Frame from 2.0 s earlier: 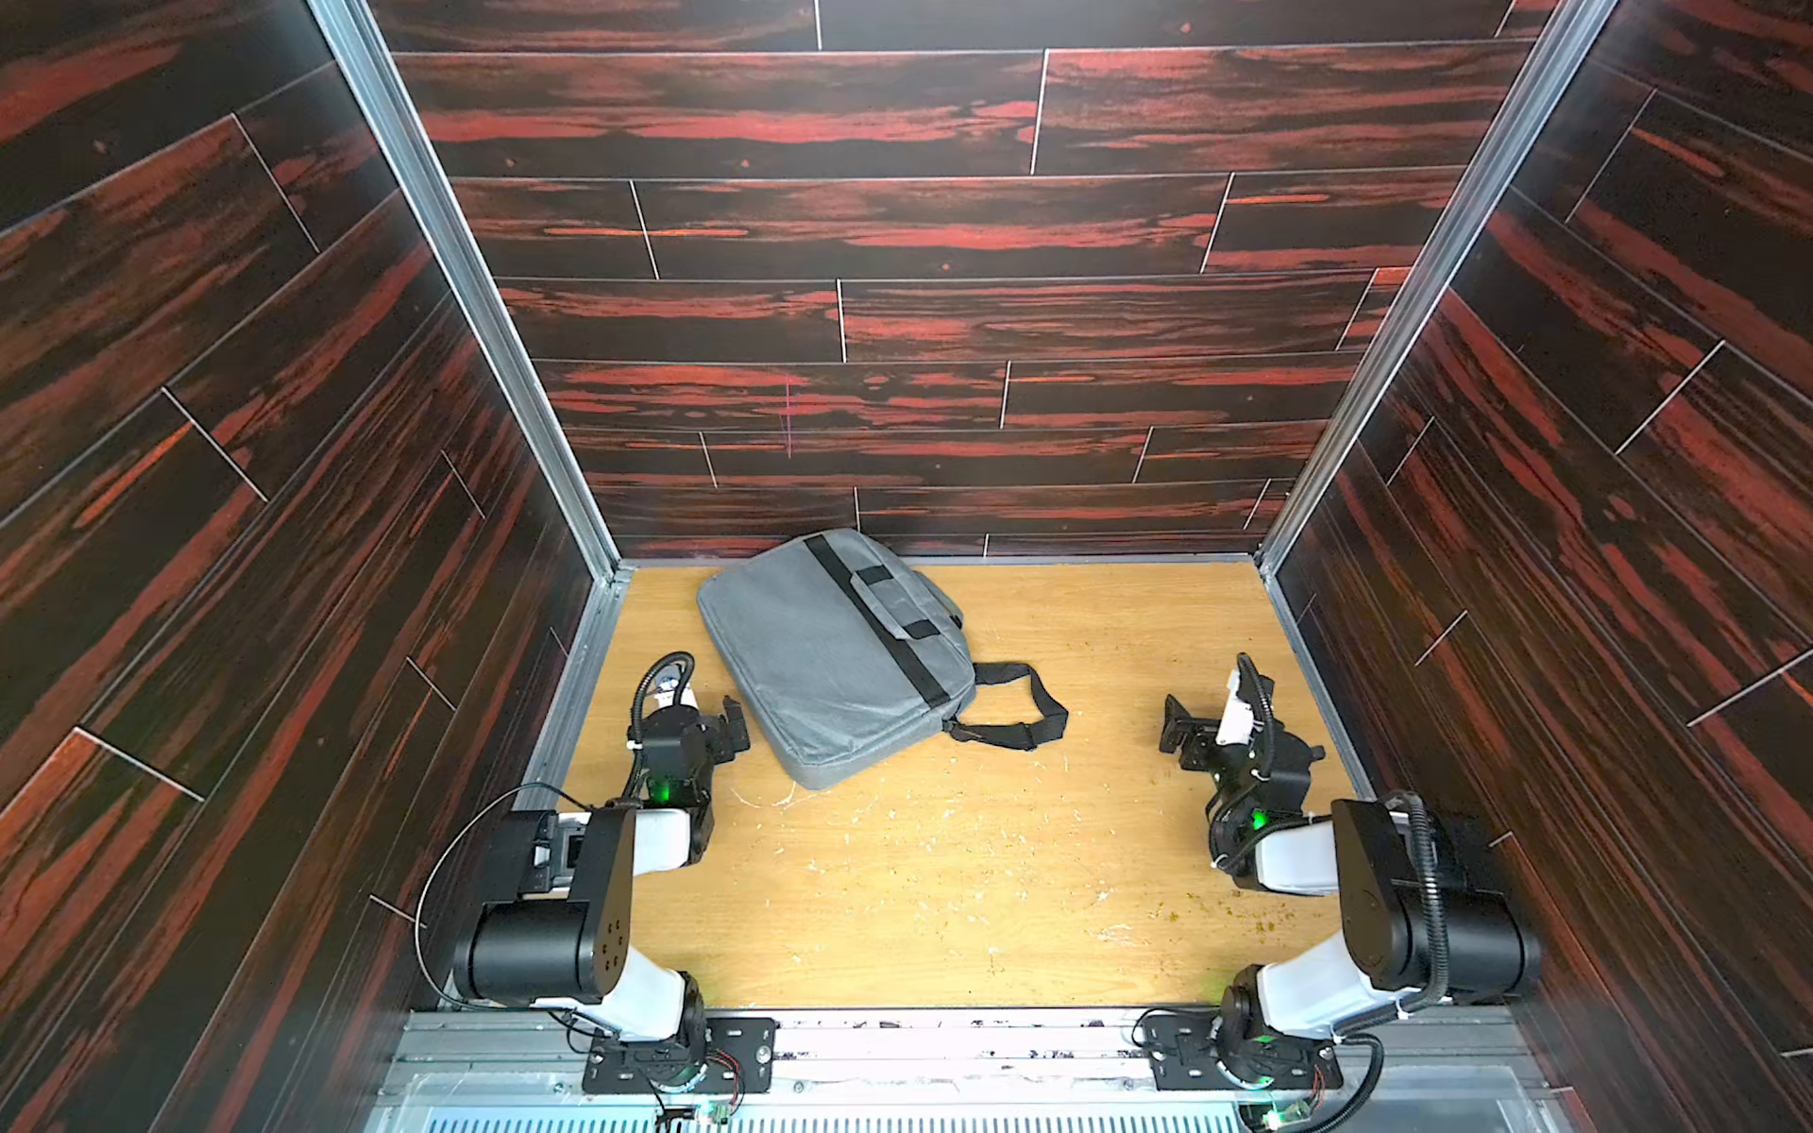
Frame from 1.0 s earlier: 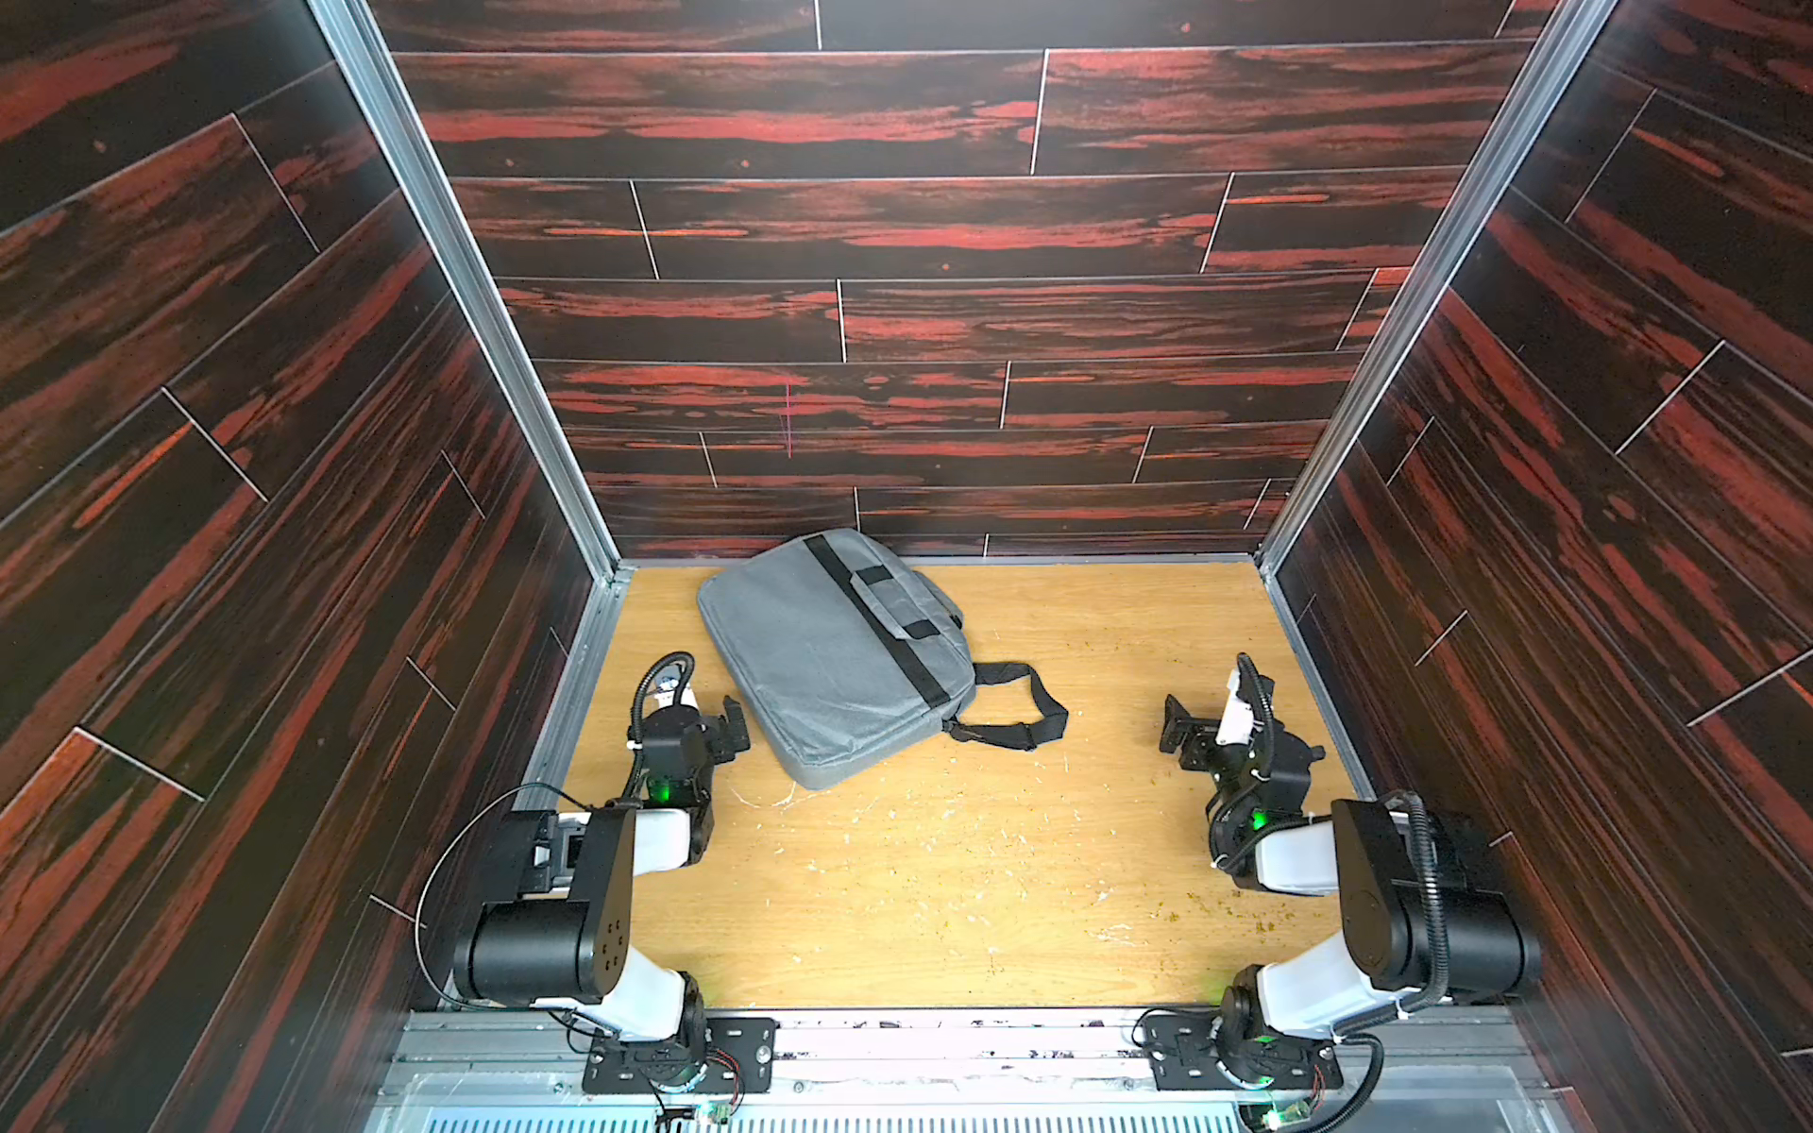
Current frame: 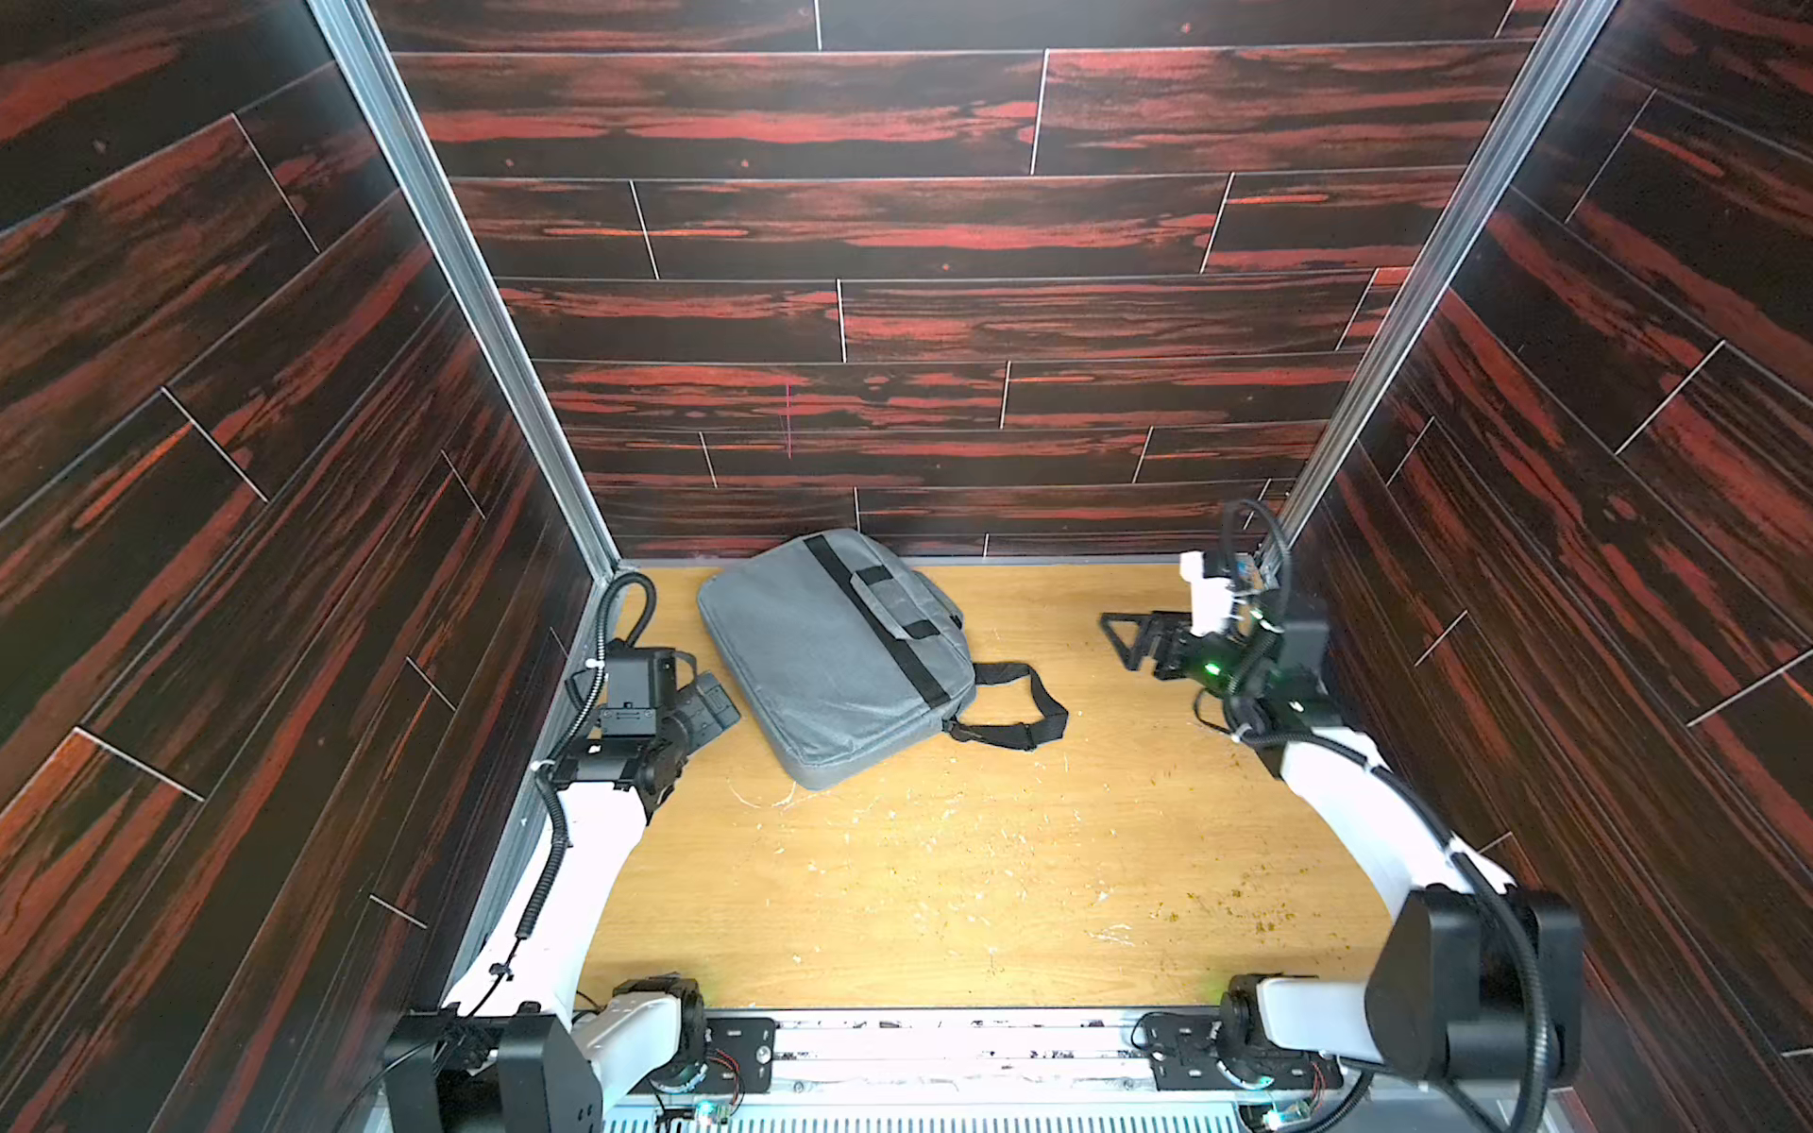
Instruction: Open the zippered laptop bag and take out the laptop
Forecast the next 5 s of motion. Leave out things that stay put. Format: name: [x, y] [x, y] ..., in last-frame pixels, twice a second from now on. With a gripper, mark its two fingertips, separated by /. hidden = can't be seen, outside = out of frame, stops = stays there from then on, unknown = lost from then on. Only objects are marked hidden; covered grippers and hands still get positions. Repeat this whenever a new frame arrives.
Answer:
grey laptop bag: [839, 654] [839, 654] [839, 654] [839, 654] [841, 654] [878, 674] [885, 681] stops
robot's left gripper: [658, 738]/[721, 696] [728, 756]/[783, 711] [762, 748]/[801, 713] [778, 743]/[802, 722] [790, 732]/[794, 729] [784, 736]/[788, 735] stops
robot's right gripper: [1101, 618]/[1148, 616] [1015, 615]/[1048, 617] [962, 620]/[990, 622] [942, 639]/[964, 641] [947, 648]/[948, 648] [977, 699]/[978, 699] [982, 725]/[984, 725] [987, 734]/[996, 736] [1001, 753]/[1022, 746] [959, 819]/[971, 810] [938, 818]/[953, 808]

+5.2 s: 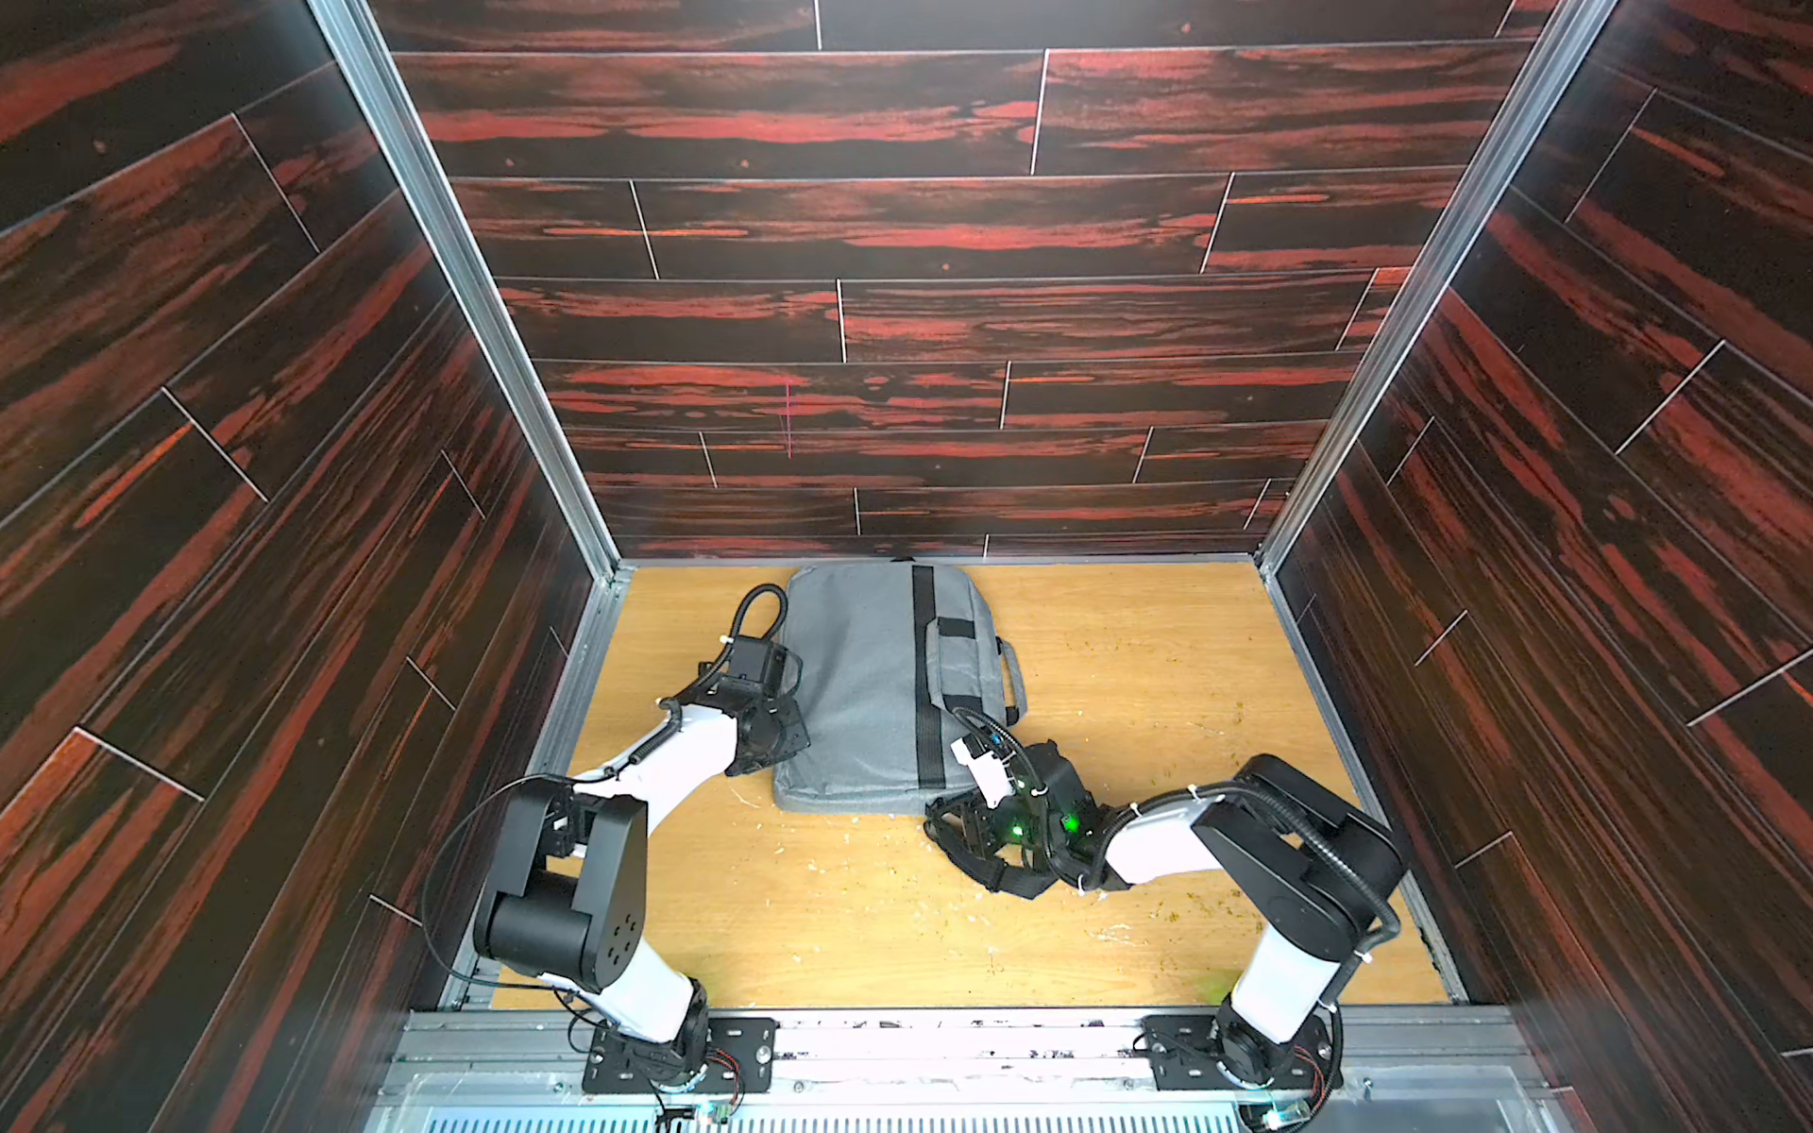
robot's right gripper: [933, 817]/[947, 807] [934, 806]/[934, 805] [962, 799]/[962, 798] [989, 794]/[989, 794] [955, 803]/[965, 795] [934, 809]/[948, 798] [922, 803]/[935, 793] [924, 799]/[925, 797] [945, 797]/[945, 796] [974, 789]/[975, 788] [1000, 759]/[1001, 759]

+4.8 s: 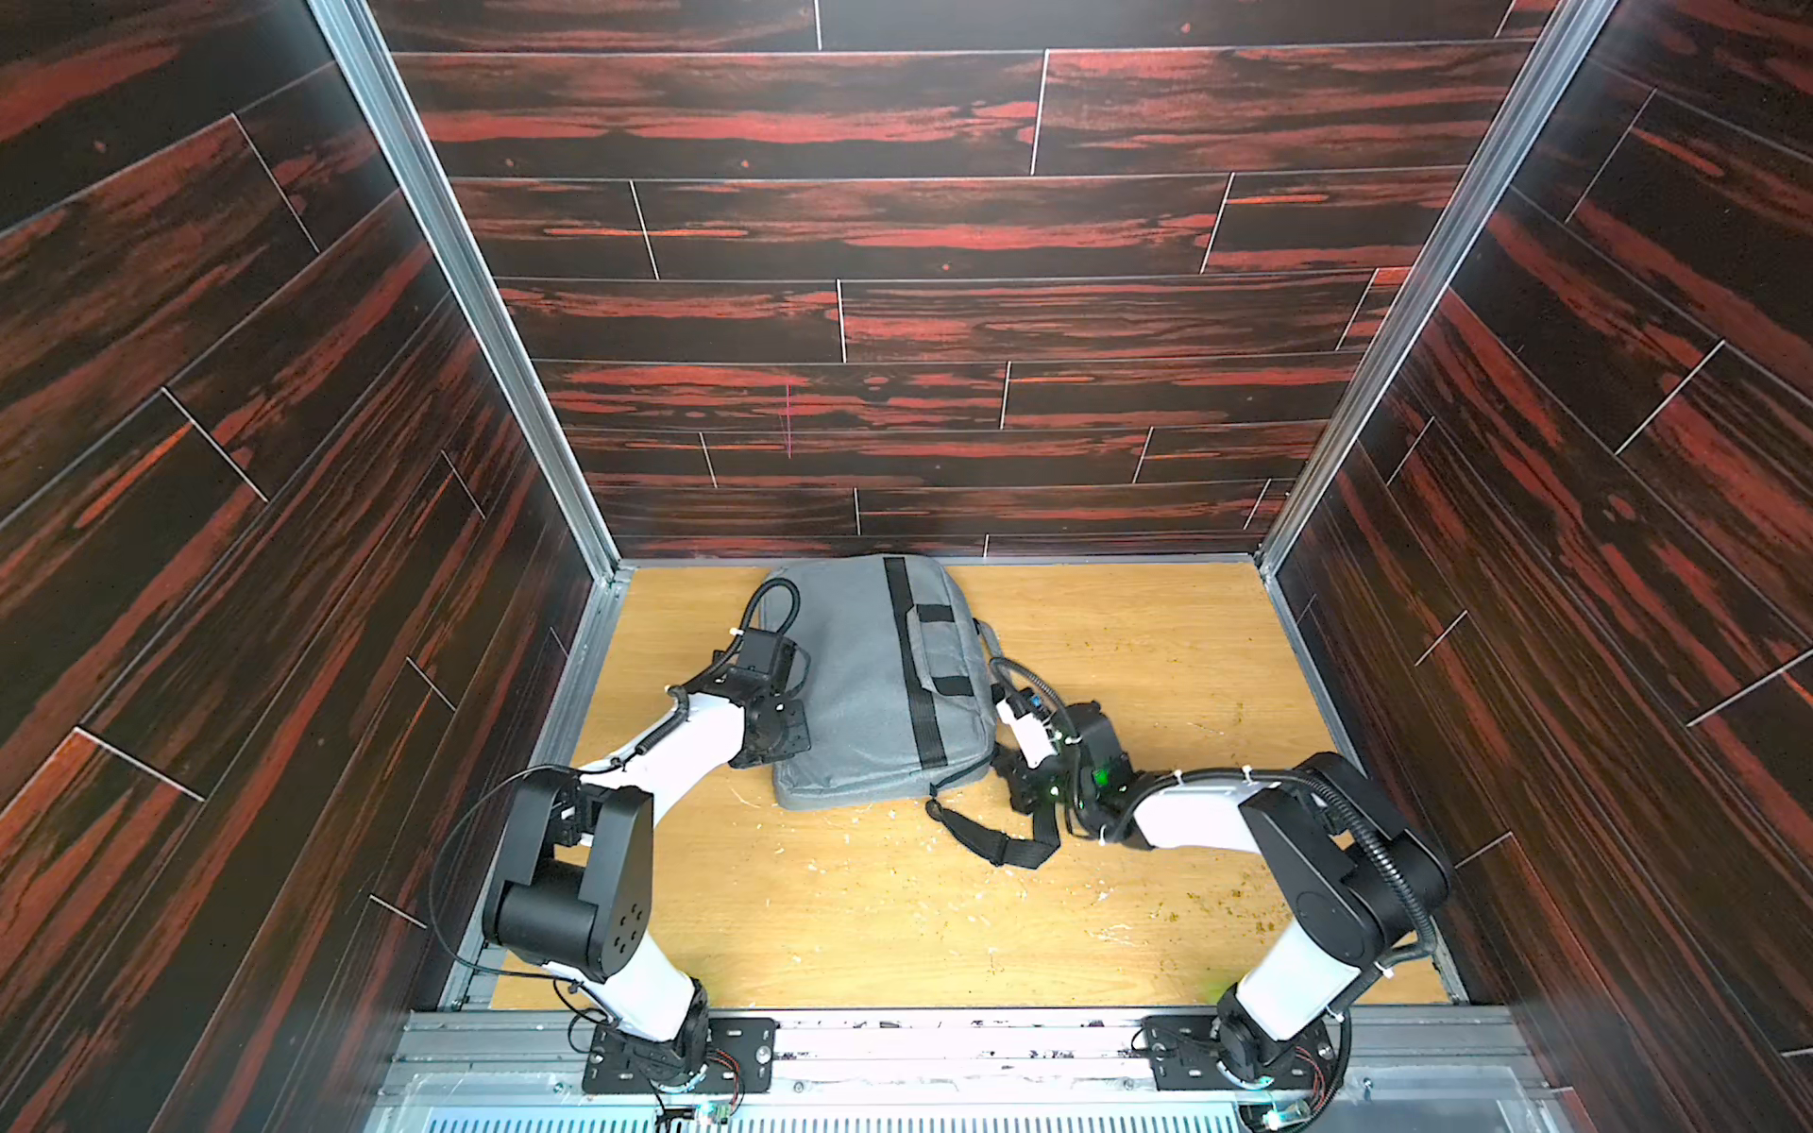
grey laptop bag: [878, 680] [878, 680] [878, 680] [878, 680] [879, 685] [904, 699] [930, 716] [929, 725] stops
robot's left gripper: [779, 745]/[783, 744] [777, 746]/[782, 745] [776, 746]/[781, 745] [776, 747]/[781, 746] [774, 745]/[779, 744] [789, 701]/[793, 701] [827, 666]/[832, 667] [840, 653]/[844, 654] [832, 633]/[863, 638] [764, 664]/[810, 660] [753, 814]/[788, 781]
robot's right gripper: [998, 765]/[998, 764] [1000, 770]/[1011, 764] [987, 670]/[1012, 665] [974, 698]/[993, 699] [976, 711]/[976, 711] [972, 777]/[973, 778] [922, 813]/[922, 813] [877, 816]/[878, 817] [859, 820]/[880, 831] [869, 814]/[903, 821] [866, 826]/[903, 828]

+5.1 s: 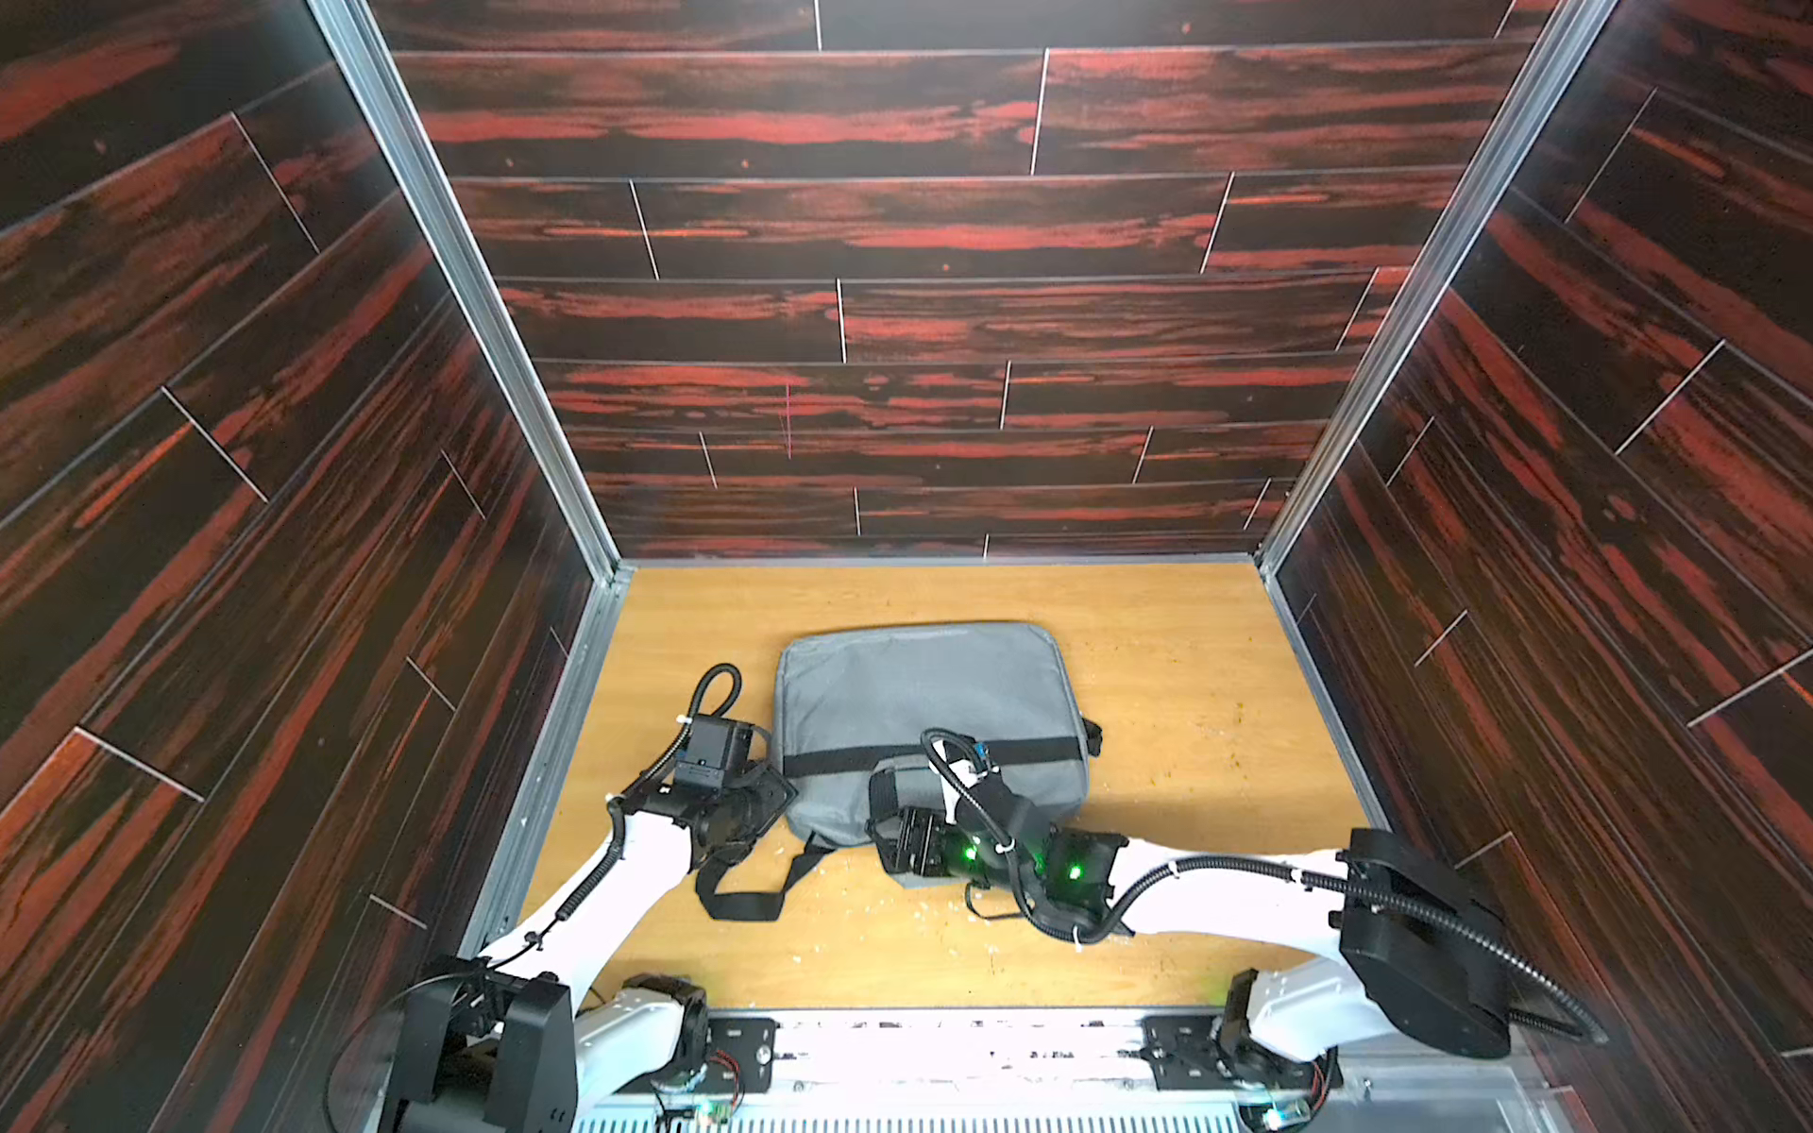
robot's left gripper: [759, 826]/[789, 789] [788, 822]/[800, 792] [806, 806]/[807, 803] stops
robot's right gripper: [868, 828]/[905, 830] [872, 829]/[908, 832] [852, 856]/[883, 859] [802, 852]/[826, 860] [808, 849]/[831, 857] [808, 838]/[823, 846] [812, 848]/[815, 850] [826, 856]/[827, 857] [848, 864]/[848, 864] [873, 865]/[873, 864] [931, 858]/[932, 857]

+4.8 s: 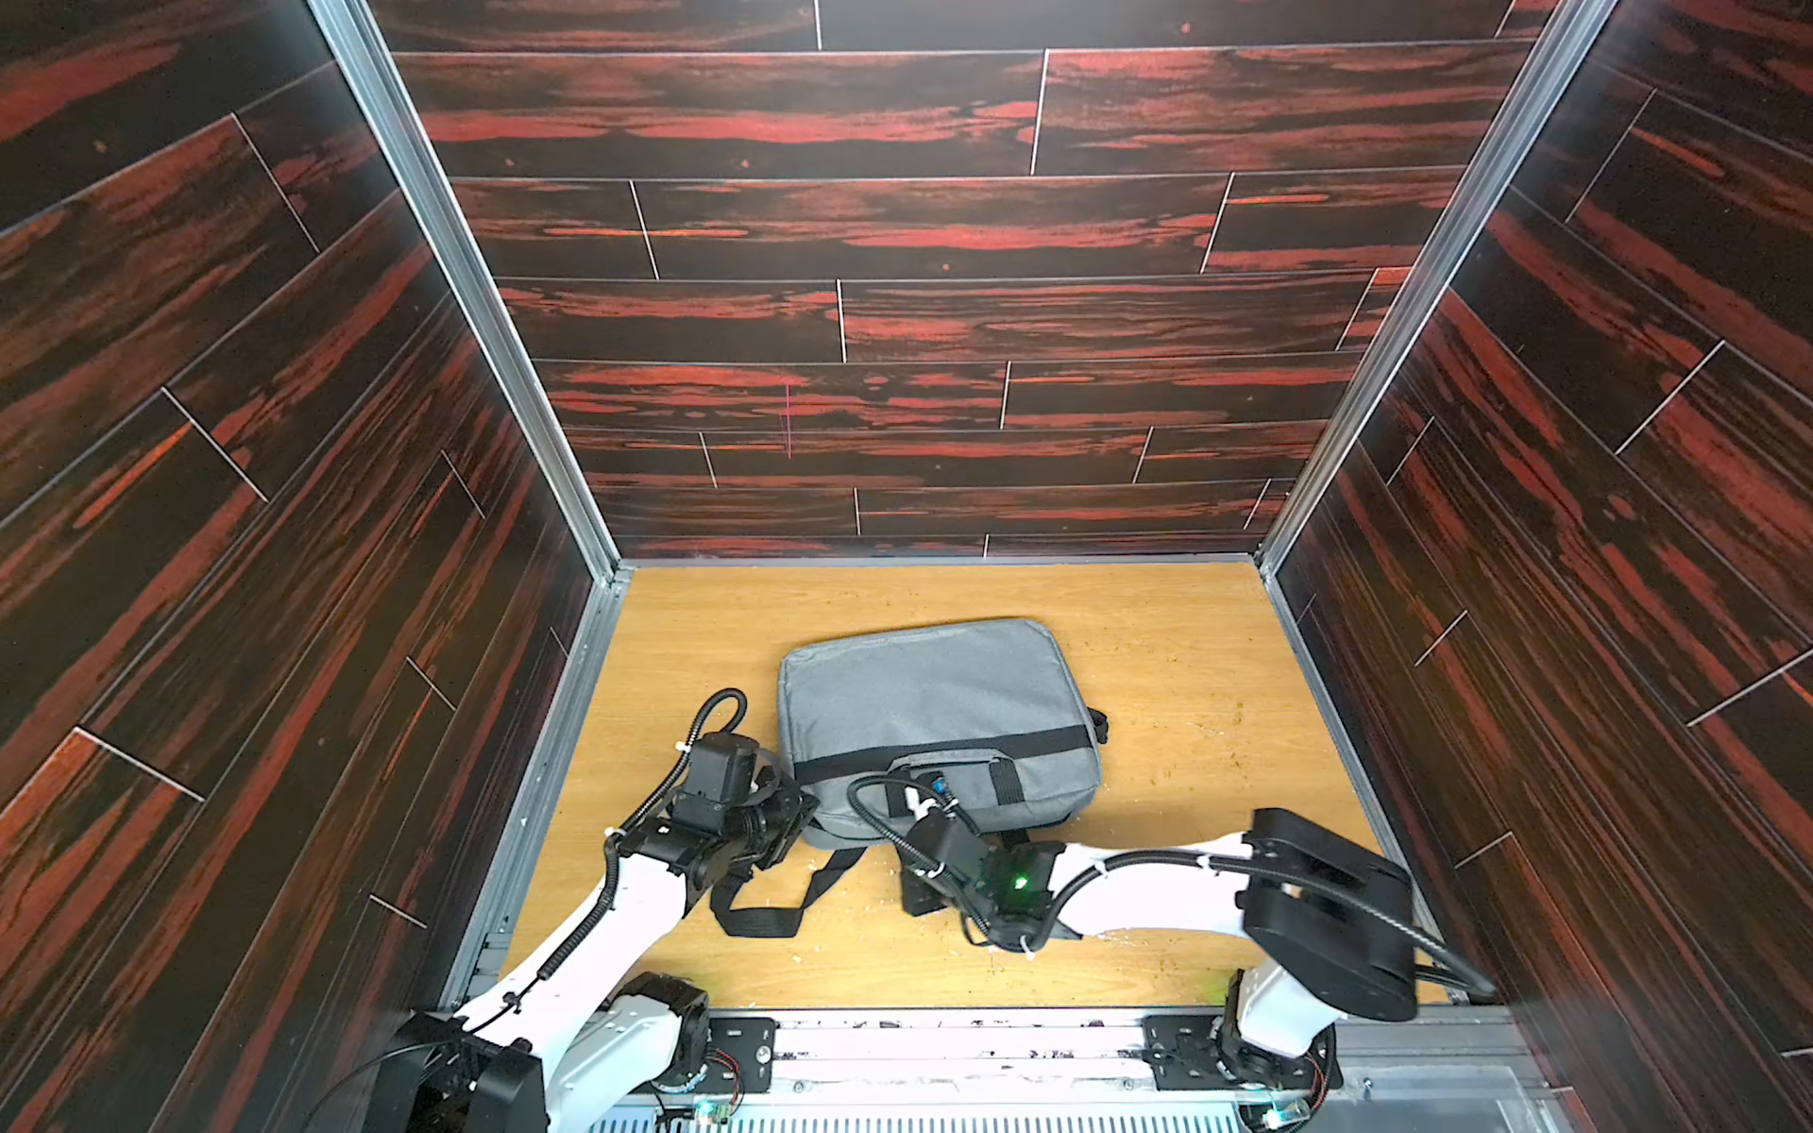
grey laptop bag: [938, 731] [938, 731] [938, 731] [938, 731] [938, 731] [938, 731] [908, 733] [860, 736] [827, 734] [794, 734] [784, 735]
robot's left gripper: [814, 805]/[815, 802] [814, 801]/[814, 799] [814, 797]/[814, 795] [812, 797]/[814, 794] [814, 786]/[815, 783] [814, 787]/[815, 785] [809, 805]/[810, 803] [831, 846]/[832, 844] [872, 843]/[874, 840] [855, 845]/[864, 825] [833, 861]/[863, 810]
robot's right gripper: [908, 862]/[909, 862] [980, 848]/[981, 848] [1053, 830]/[1054, 830] [1087, 812]/[1087, 812] [1065, 801]/[1085, 802] [1034, 801]/[1067, 817] [1023, 795]/[1029, 799] [979, 718]/[982, 719] [929, 667]/[932, 669] [893, 667]/[899, 669] [880, 655]/[900, 662]

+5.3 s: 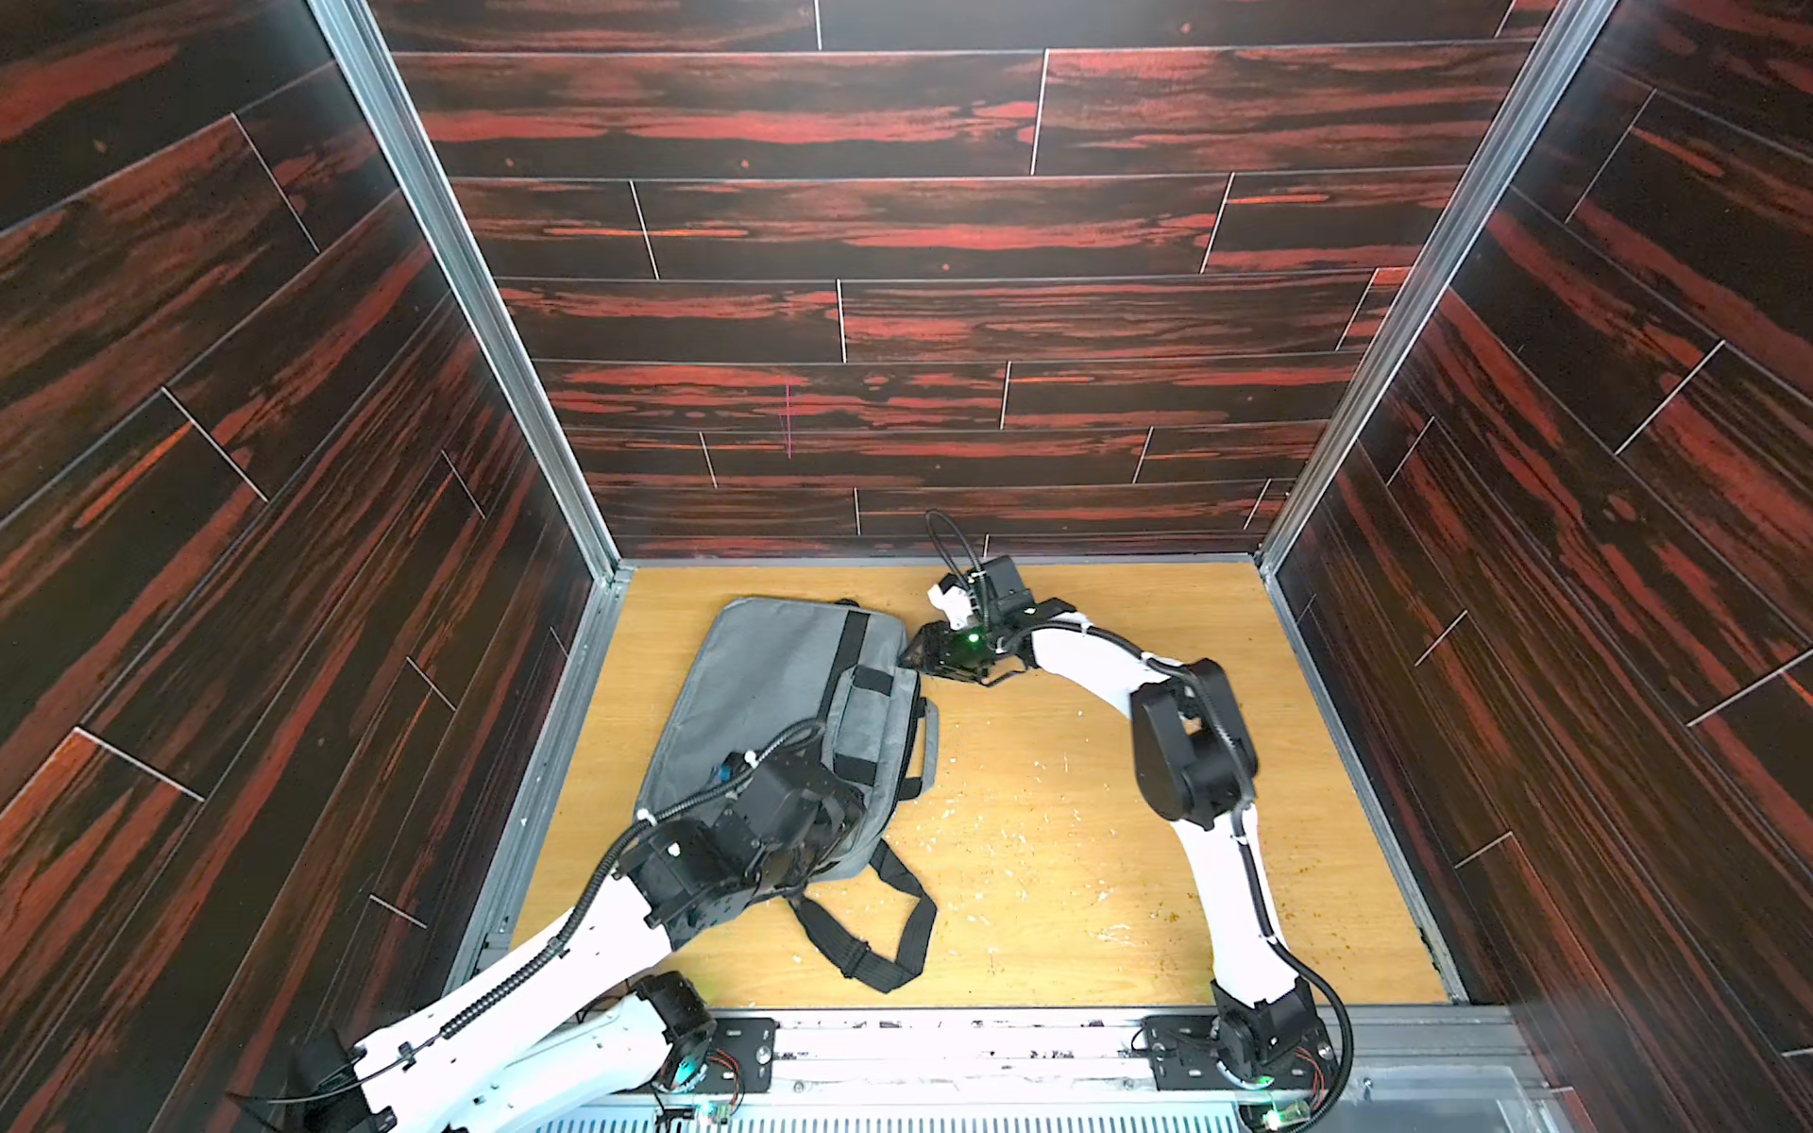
robot's left gripper: [817, 847]/[859, 796] [826, 767]/[892, 761] [859, 738]/[911, 751] [863, 742]/[882, 748] [873, 728]/[875, 729] [866, 705]/[869, 705] stops
robot's right gripper: [902, 660]/[928, 667] [995, 660]/[1027, 668] [1041, 744]/[1075, 754] [1042, 759]/[1074, 773] [1006, 761]/[1029, 778] [896, 737]/[911, 757] [835, 737]/[852, 758] [811, 731]/[821, 746] [789, 723]/[801, 740] [801, 735]/[804, 740] [849, 746]/[852, 750]

